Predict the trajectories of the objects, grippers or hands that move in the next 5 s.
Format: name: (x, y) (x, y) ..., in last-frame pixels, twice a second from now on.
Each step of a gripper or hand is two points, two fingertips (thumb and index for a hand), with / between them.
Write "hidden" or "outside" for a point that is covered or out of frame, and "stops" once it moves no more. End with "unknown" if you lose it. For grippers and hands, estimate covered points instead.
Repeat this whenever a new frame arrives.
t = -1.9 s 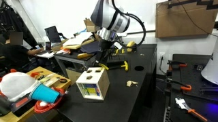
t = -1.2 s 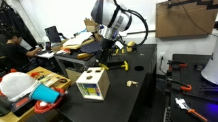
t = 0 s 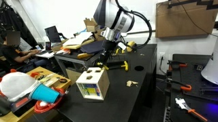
yellow T-handle hex key: (103, 69) (103, 69) (104, 65) (103, 58) (97, 45) (95, 40) (98, 39) (103, 38) (108, 33) (111, 31) (110, 33)
wooden shape sorter box: (93, 83) (93, 83) (95, 83) (97, 80) (98, 73) (98, 71) stops
gripper: (103, 66)/(101, 67) (102, 66)/(102, 67) (103, 66)/(103, 67) (104, 52)/(104, 53) (97, 37)/(97, 38) (95, 33)/(95, 34) (97, 32)/(98, 33) (101, 32)/(102, 33) (107, 27)/(107, 28) (109, 25)/(110, 26) (107, 27)/(109, 27)

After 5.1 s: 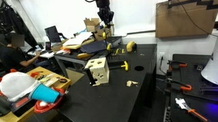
yellow T-handle hex key: (109, 33) (109, 34) (111, 35) (116, 34) (117, 35) (118, 34) (118, 34) (116, 34) (114, 34) (112, 35) (112, 36)
gripper: (107, 28)/(109, 28) (107, 28)/(108, 29) (109, 29)/(110, 30) (116, 29)/(116, 30) (113, 29)/(113, 30) (115, 28)/(115, 29) (118, 29)/(117, 30) (114, 28)/(114, 29) (111, 29)/(110, 30) (110, 29)/(110, 30) (111, 32)/(111, 33)

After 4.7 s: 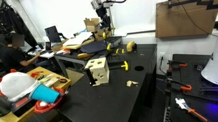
yellow T-handle hex key: (111, 36) (112, 37) (113, 38) (114, 39) (113, 40) stops
gripper: (110, 30)/(110, 31) (112, 32)/(111, 33) (114, 33)/(113, 34) (114, 34)/(113, 34) (114, 35)/(113, 36) (113, 37)/(112, 38) (114, 38)/(112, 38) (114, 36)/(112, 37) (114, 36)/(113, 36) stops

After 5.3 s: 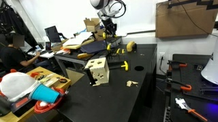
gripper: (115, 37)/(114, 38) (115, 37)/(114, 38) (115, 37)/(114, 38) (115, 37)/(114, 38) (115, 38)/(113, 39) (114, 38)/(113, 39) (114, 38)/(113, 39) (114, 38)/(113, 39) (114, 39)/(113, 40) (115, 40)/(113, 41) (116, 38)/(111, 43)

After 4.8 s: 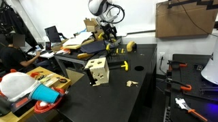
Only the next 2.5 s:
human hand: (38, 52)/(40, 51) (38, 52)/(40, 51) (38, 52)/(40, 51) (38, 52)/(40, 51) (37, 50)/(39, 49) (35, 48)/(37, 47)
gripper: (116, 39)/(112, 43) (115, 34)/(109, 39) (115, 23)/(111, 26) (115, 13)/(116, 13) (118, 2)/outside outside

